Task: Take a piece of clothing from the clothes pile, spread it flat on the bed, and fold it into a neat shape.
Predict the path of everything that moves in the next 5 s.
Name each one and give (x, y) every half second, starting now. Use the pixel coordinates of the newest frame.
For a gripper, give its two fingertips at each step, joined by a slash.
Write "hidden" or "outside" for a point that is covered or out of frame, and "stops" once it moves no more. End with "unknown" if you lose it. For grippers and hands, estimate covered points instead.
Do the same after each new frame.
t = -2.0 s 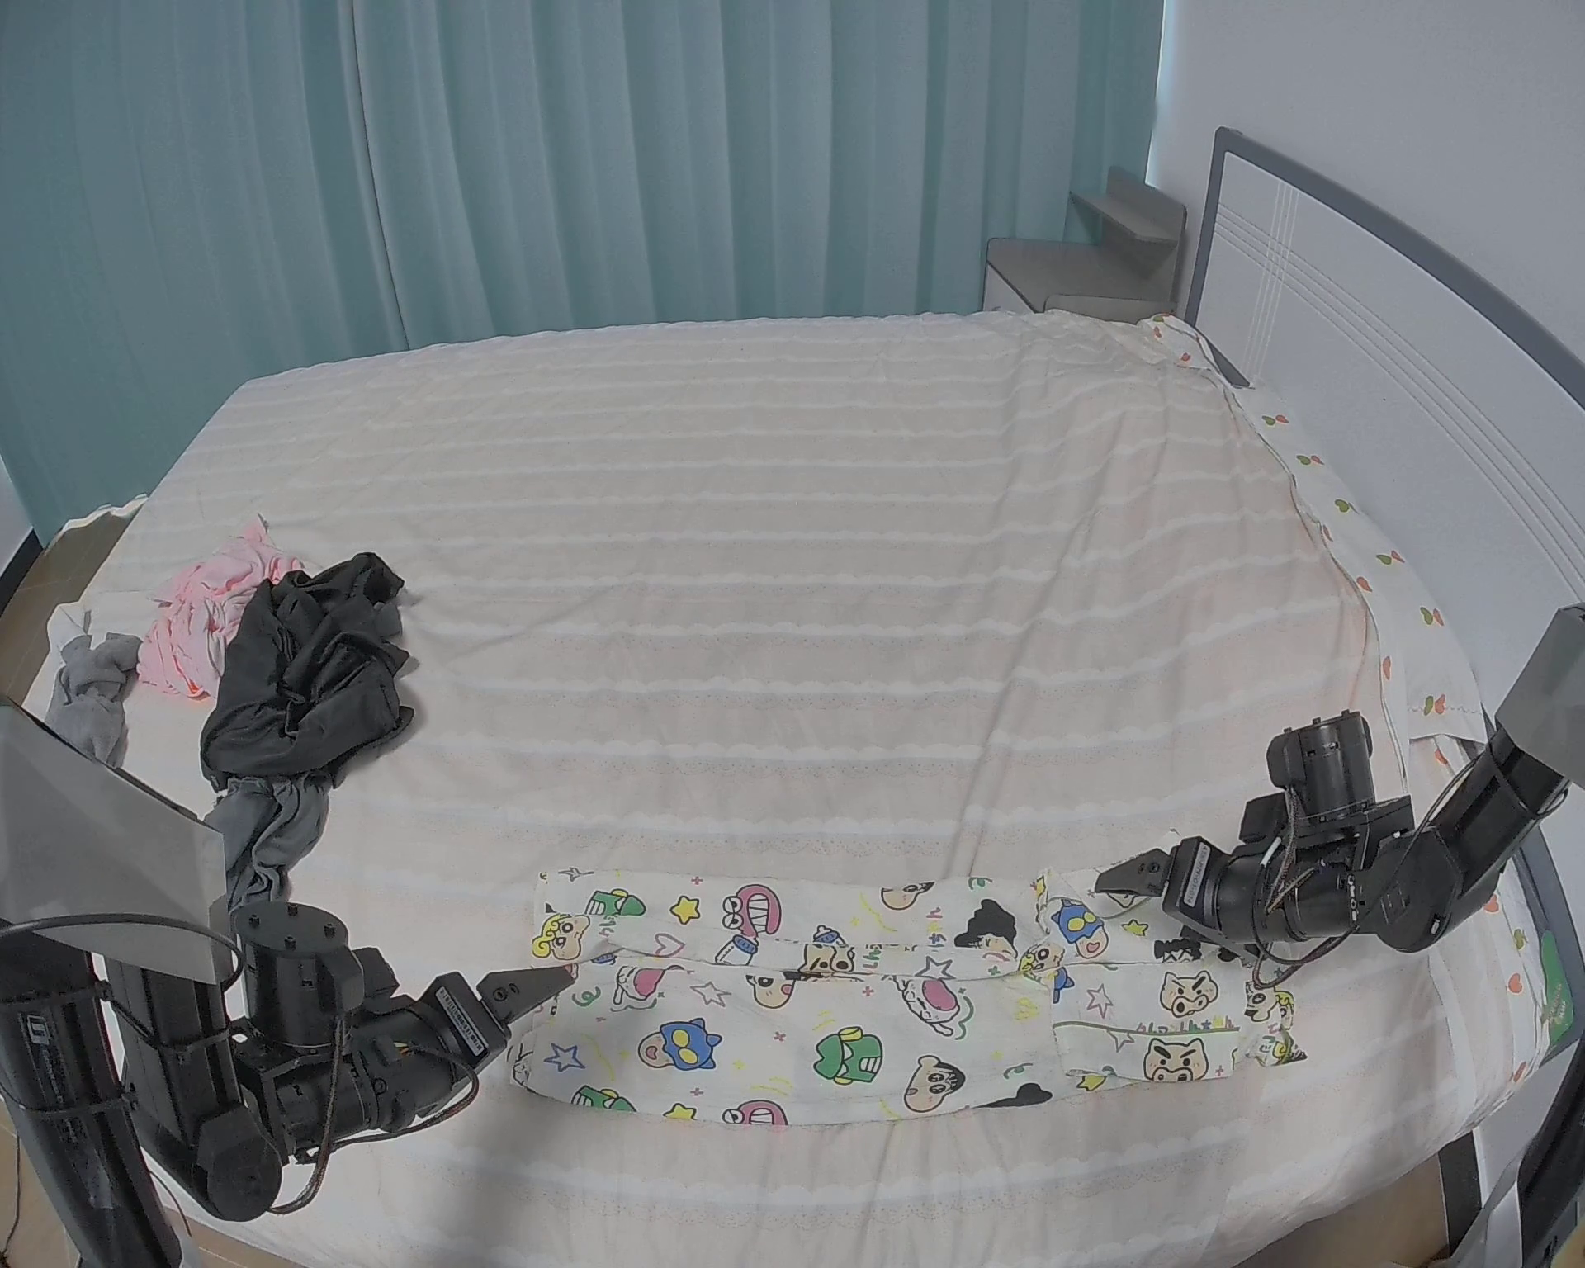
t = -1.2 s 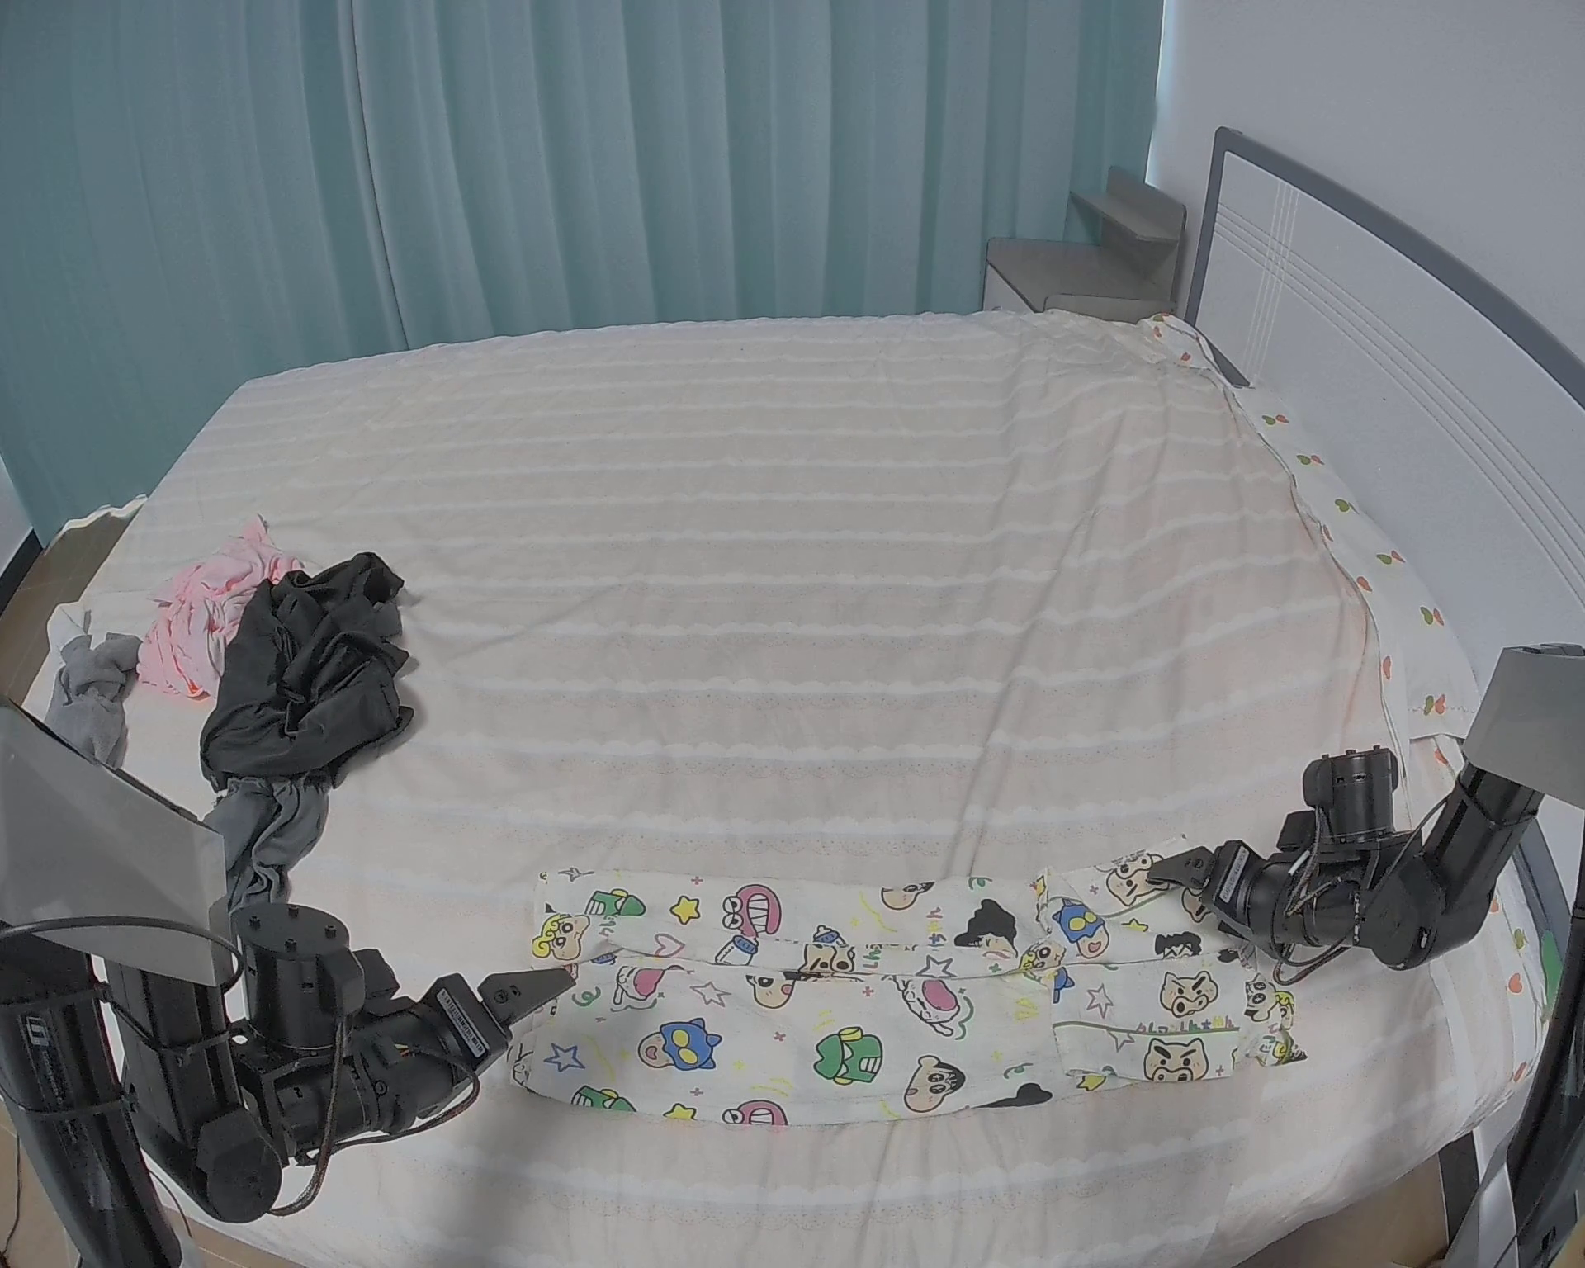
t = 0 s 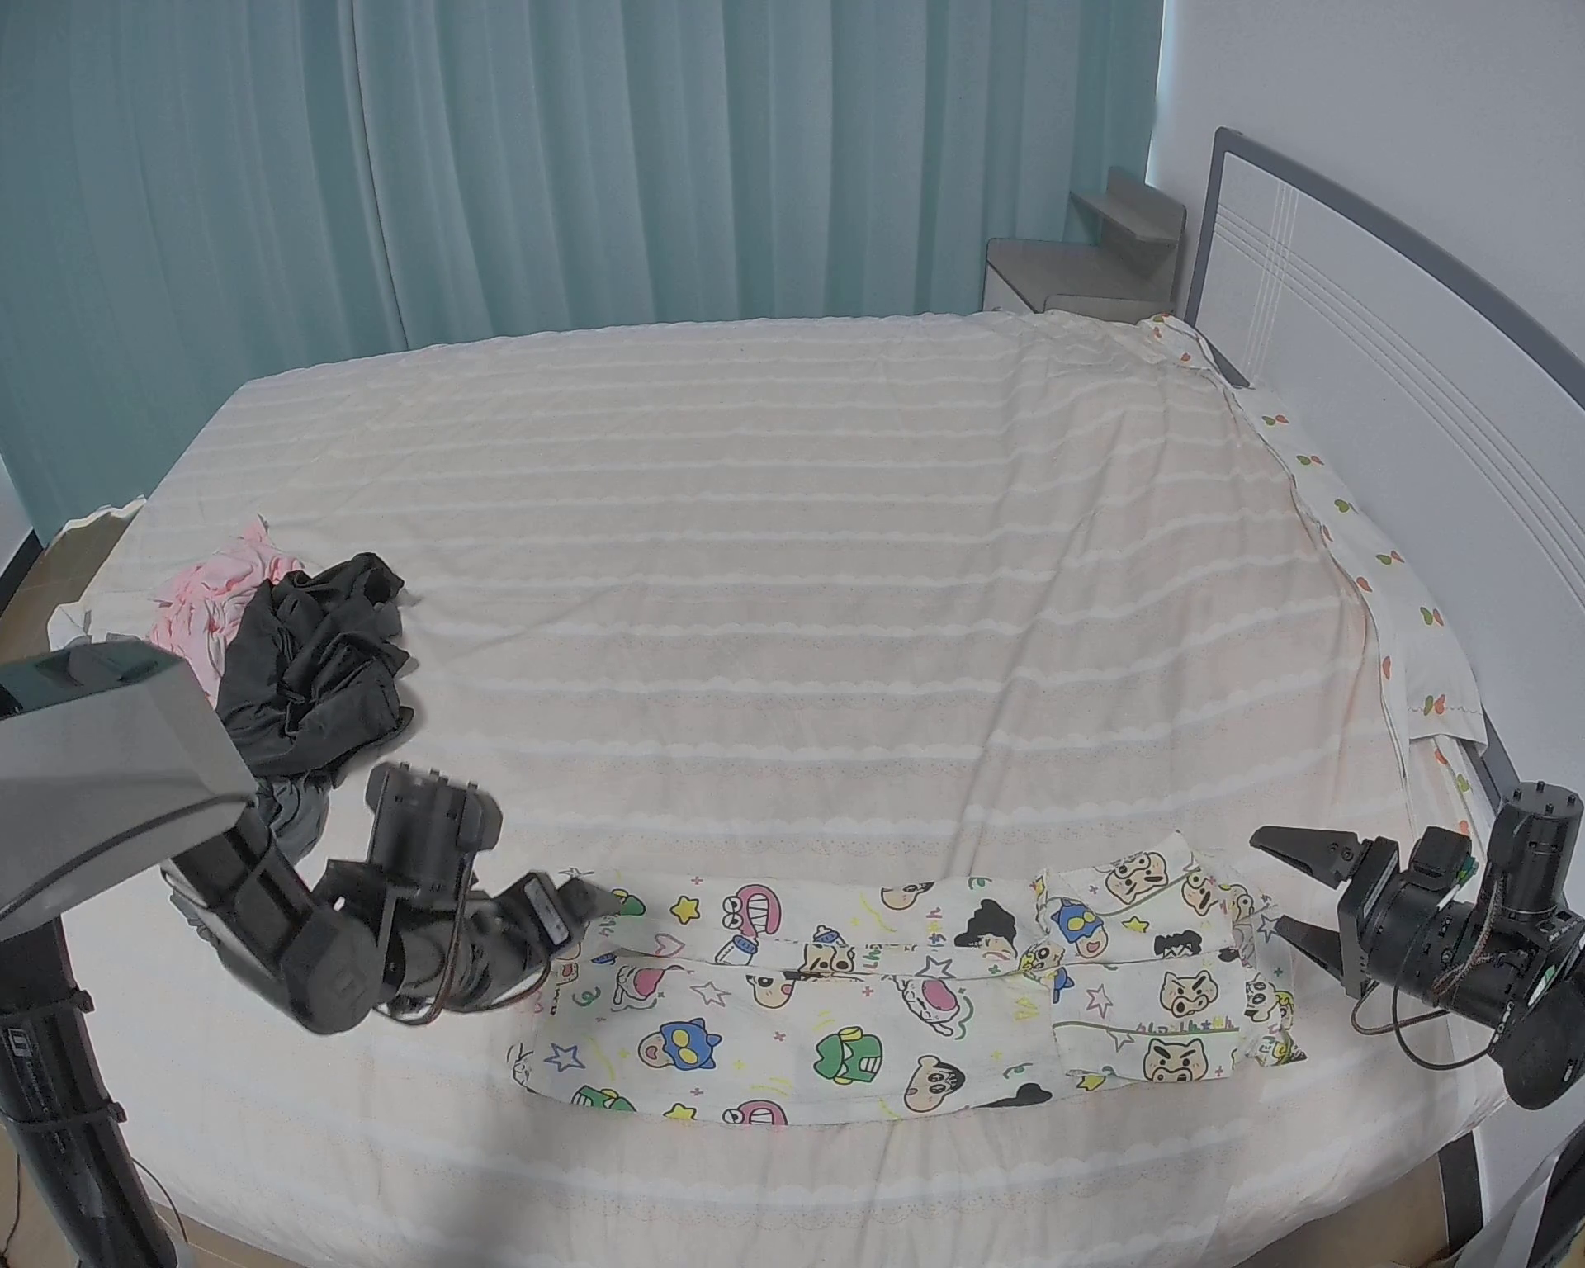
robot's left gripper: (518, 969)/(609, 904) (601, 884)/(692, 812) (631, 932)/(720, 868) (599, 958)/(688, 897) (535, 962)/(623, 905) (468, 926)/(560, 881) (498, 943)/(595, 940) (531, 952)/(627, 953) (552, 951)/(648, 952) (588, 967)/(617, 967) (591, 983)/(598, 983)

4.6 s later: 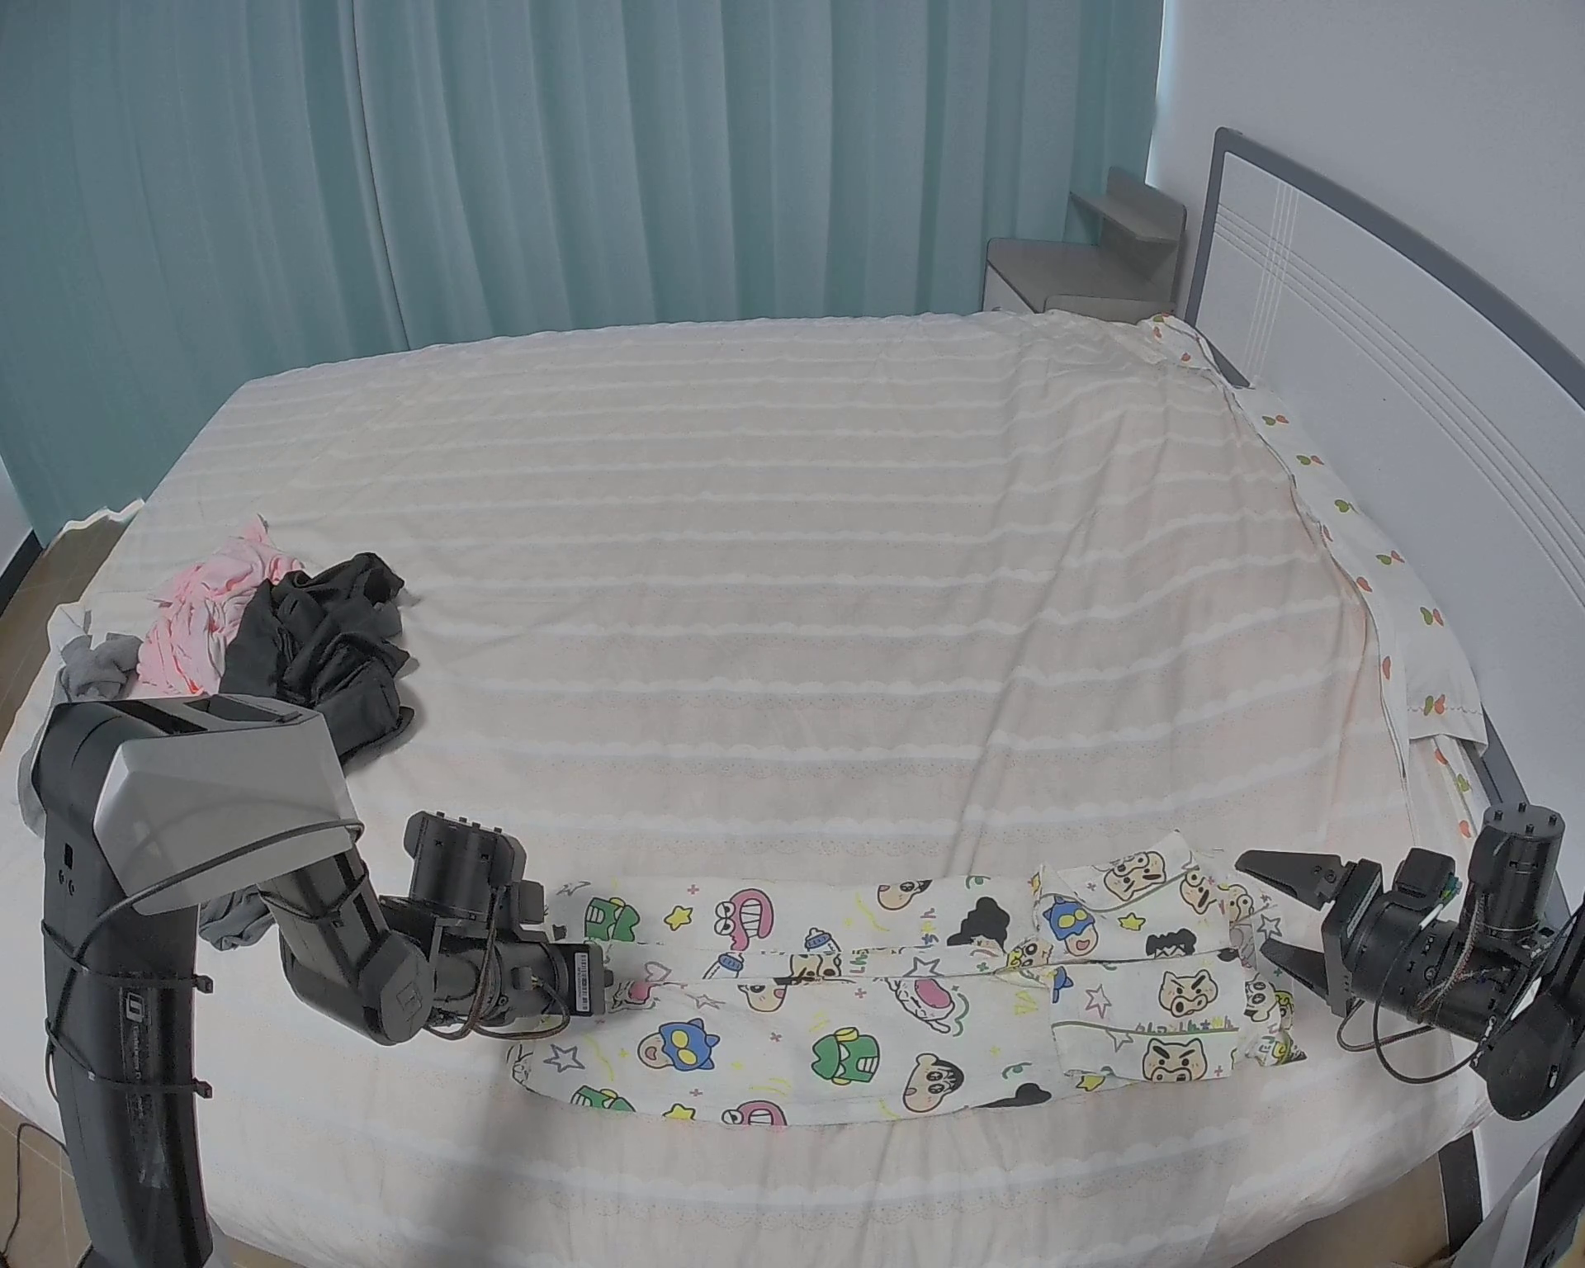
white cartoon-print garment: (916, 993) (911, 996) (882, 993) (803, 989) (685, 983) (605, 978) (603, 975) (674, 970) (748, 967) (769, 974) (776, 980)
robot's left gripper: (598, 970)/(607, 970) (583, 982)/(590, 982) (533, 972)/(540, 972) (451, 951)/(457, 950) (323, 931)/(327, 928) (243, 917)/(246, 913) (272, 883)/(276, 879) (480, 858)/(488, 856) (747, 839)/(758, 837) (859, 858)/(870, 855) (897, 874)/(907, 871)

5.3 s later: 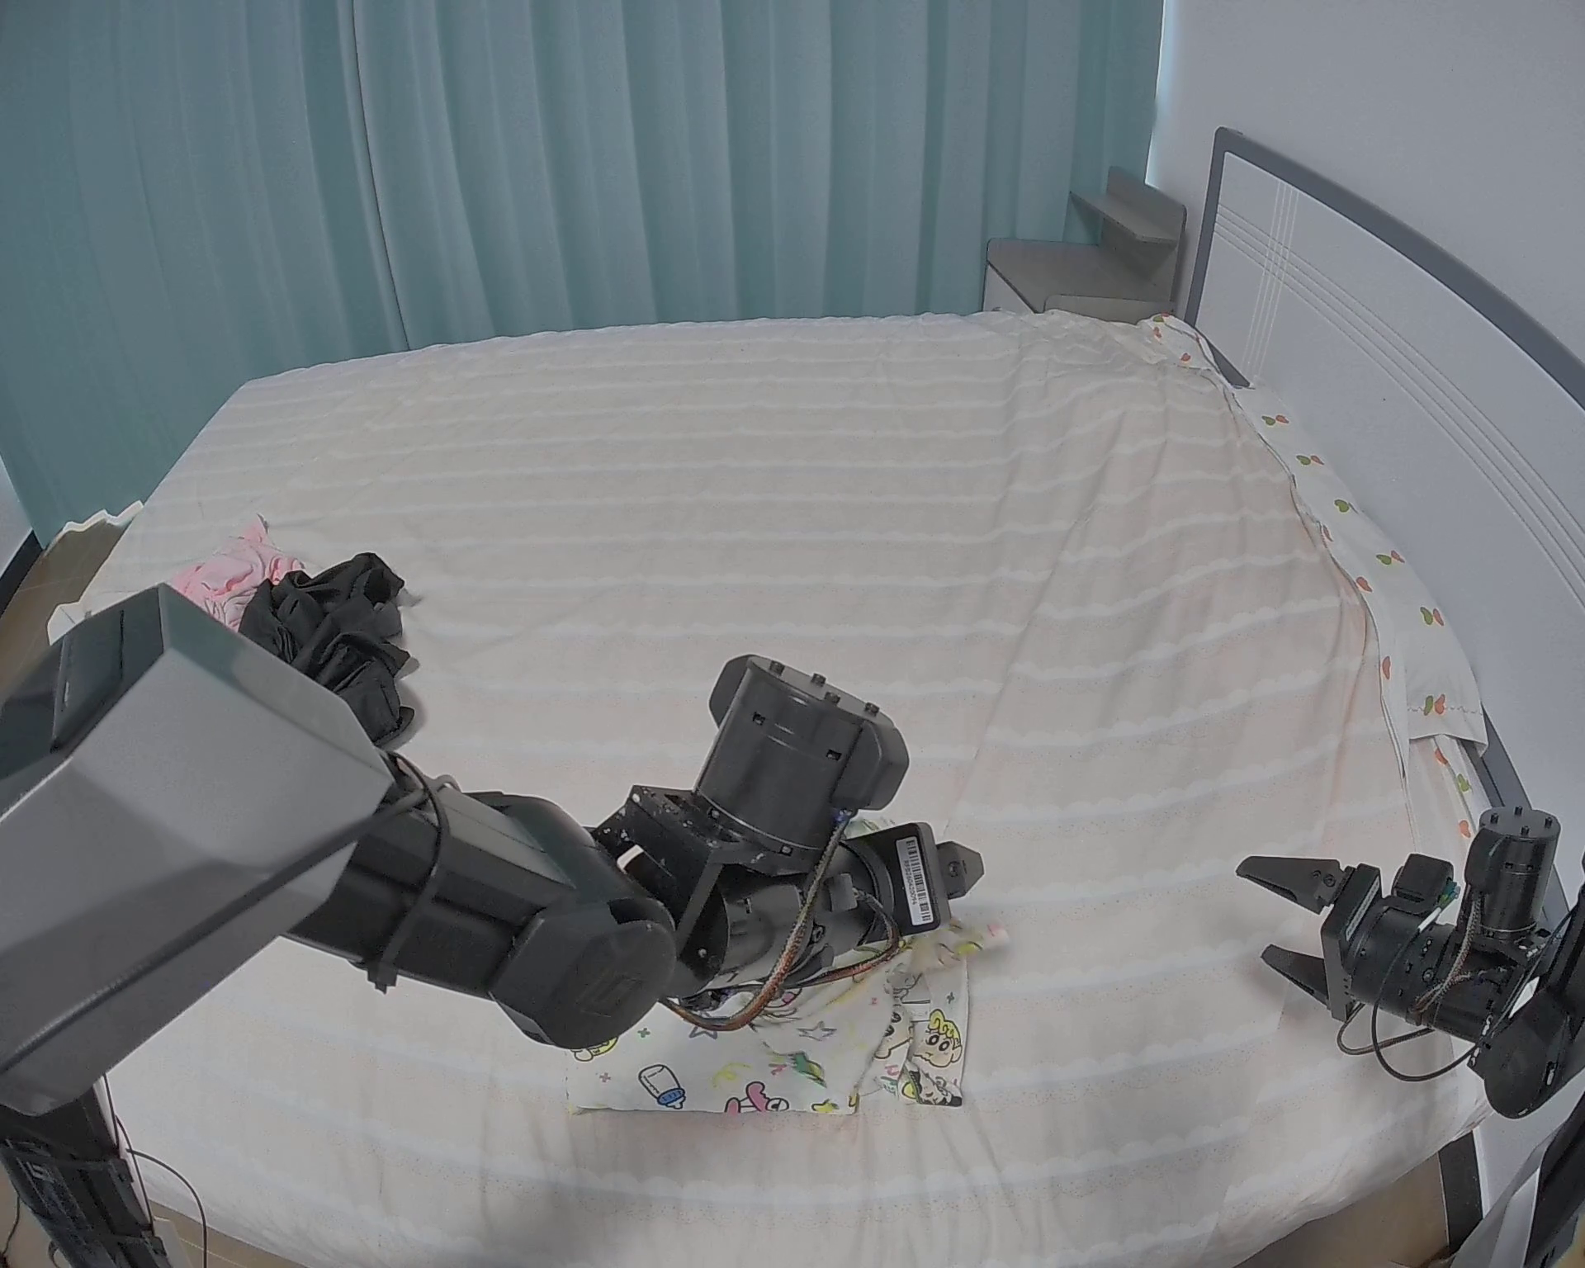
white cartoon-print garment: (780, 983) (784, 983) (787, 983) (831, 985) (880, 993) (904, 1003) stops
robot's left gripper: (841, 886)/(967, 854) (787, 848)/(928, 803) (519, 929)/(631, 874) (405, 974)/(474, 910) (387, 1006)/(445, 944) (386, 1011)/(445, 950) (388, 1013)/(447, 952) (388, 1018)/(447, 957) (389, 1018)/(447, 958) (389, 1018)/(448, 958) (400, 1031)/(458, 974)
robot's right gripper: (1245, 857)/(1268, 939) (1244, 858)/(1268, 939) (1168, 882)/(1215, 950) (1017, 947)/(1121, 983) (911, 926)/(1048, 922) (885, 955)/(1015, 919) (915, 981)/(1036, 931) (1005, 1012)/(1128, 955) (1090, 1040)/(1211, 983) (1136, 996)/(1262, 949) (1040, 1017)/(1162, 983)

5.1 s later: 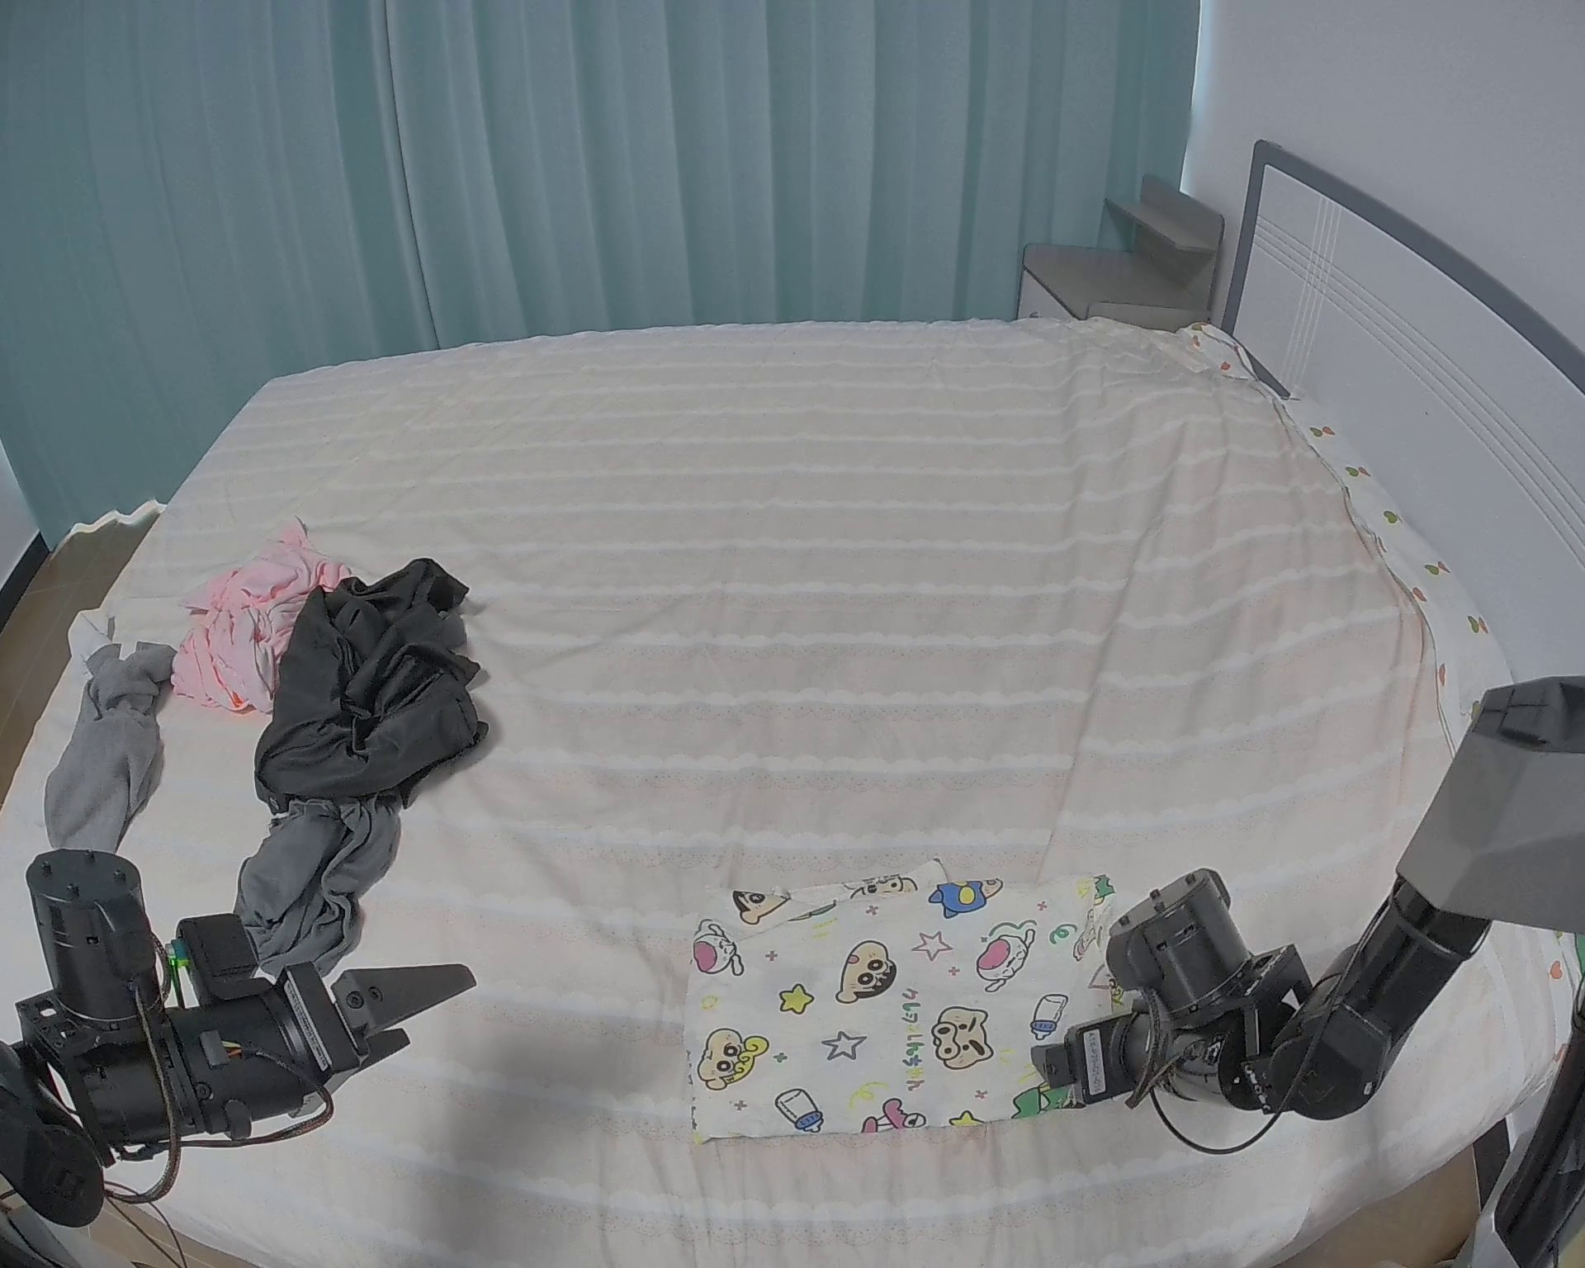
white cartoon-print garment: (906, 1003) (906, 1003) (906, 1003) (904, 968) stops
robot's left gripper: (401, 1034)/(459, 977) (401, 1037)/(459, 980) (402, 1038)/(460, 981) (403, 1038)/(460, 981) (404, 1042)/(462, 986) (405, 1044)/(464, 988) (411, 1035)/(471, 979) (562, 958)/(646, 906) (673, 945)/(765, 920) (697, 964)/(791, 950) (720, 969)/(814, 955)
robot's right gripper: (1038, 1036)/(1158, 1003) (1079, 1057)/(1195, 1026) (1131, 1053)/(1243, 1026) (1125, 923)/(1237, 916) (1058, 853)/(1168, 853) (1099, 874)/(1200, 877) (1097, 840)/(1189, 868) (1091, 846)/(1164, 884) (1067, 872)/(1132, 903) (1032, 882)/(1099, 909) (978, 917)/(1050, 937)

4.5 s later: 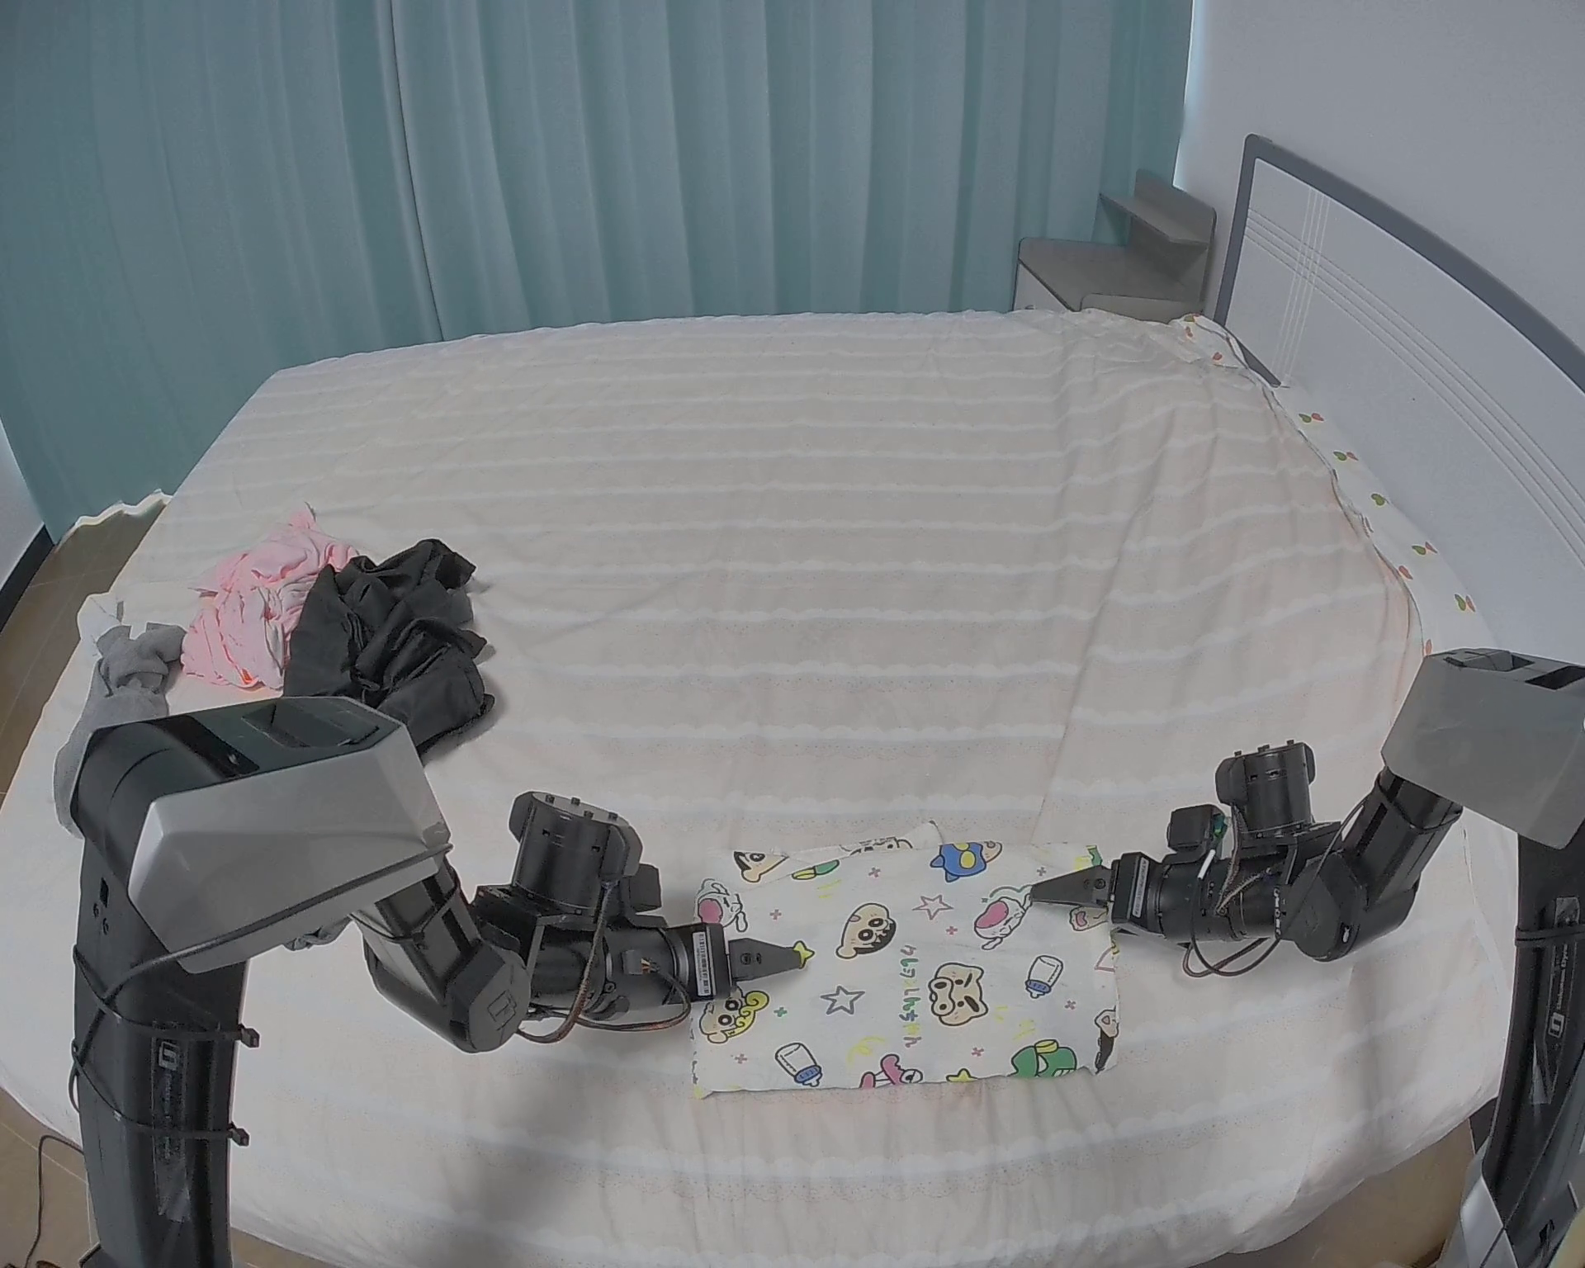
robot's left gripper: (697, 964)/(791, 950) (720, 969)/(814, 955) (722, 967)/(816, 953) (732, 968)/(827, 948) (729, 965)/(825, 947) (728, 962)/(823, 944) (763, 953)/(787, 949) (755, 947)/(763, 945) (747, 933)/(755, 931) (741, 935)/(749, 934) (730, 952)/(738, 950)
robot's right gripper: (1032, 882)/(1099, 909) (978, 917)/(1050, 937) (982, 934)/(1012, 942) (990, 935)/(995, 936) (991, 935)/(997, 936) (992, 935)/(997, 937) (992, 935)/(997, 936) (992, 931)/(997, 933) (991, 927)/(996, 928) (987, 925)/(992, 926) (978, 929)/(983, 930)

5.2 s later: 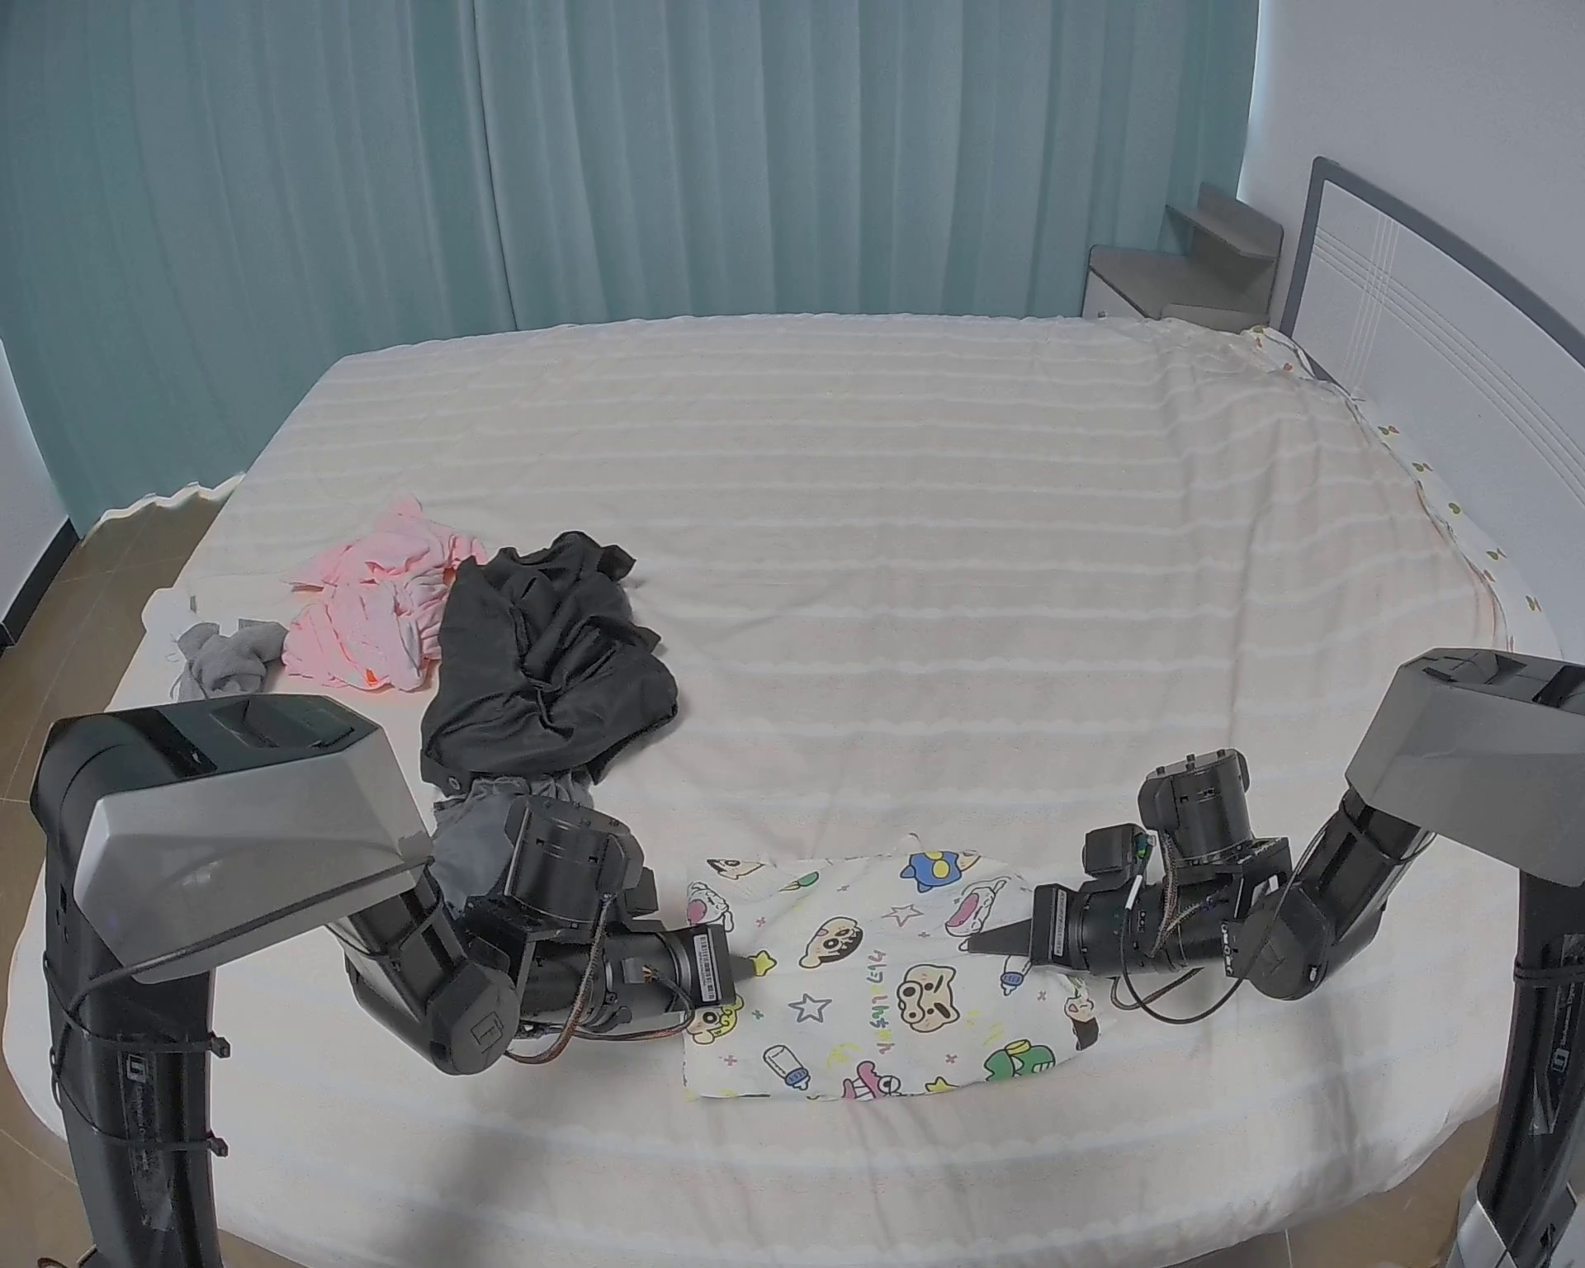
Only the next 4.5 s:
robot's left gripper: (729, 957)/(737, 956) (725, 973)/(734, 972) (689, 988)/(765, 974) (669, 975)/(769, 955) (602, 944)/(702, 919) (524, 978)/(618, 947) (465, 1006)/(549, 972) stops
robot's right gripper: (978, 928)/(983, 930) (978, 930)/(983, 931) (962, 931)/(1004, 942) (974, 917)/(1050, 939) (1043, 875)/(1122, 903) (986, 812)/(1067, 851) (884, 858)/(968, 896) (906, 787)/(984, 831) (924, 841)/(1002, 878) (940, 896)/(1017, 936)

